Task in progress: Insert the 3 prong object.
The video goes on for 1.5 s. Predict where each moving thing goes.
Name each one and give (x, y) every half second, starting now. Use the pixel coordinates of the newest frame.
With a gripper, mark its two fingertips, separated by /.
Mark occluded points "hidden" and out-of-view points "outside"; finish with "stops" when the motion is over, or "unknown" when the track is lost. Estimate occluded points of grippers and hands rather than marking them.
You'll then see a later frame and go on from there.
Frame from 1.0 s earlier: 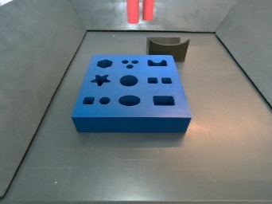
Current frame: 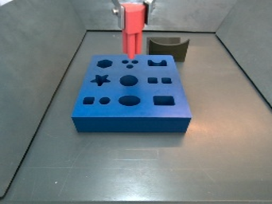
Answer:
red three-prong peg: (133, 30) (131, 39) (130, 50) (130, 59)
robot gripper: (122, 29)/(147, 24) (122, 38)/(144, 34) (122, 50)/(143, 45) (122, 60)/(143, 55)

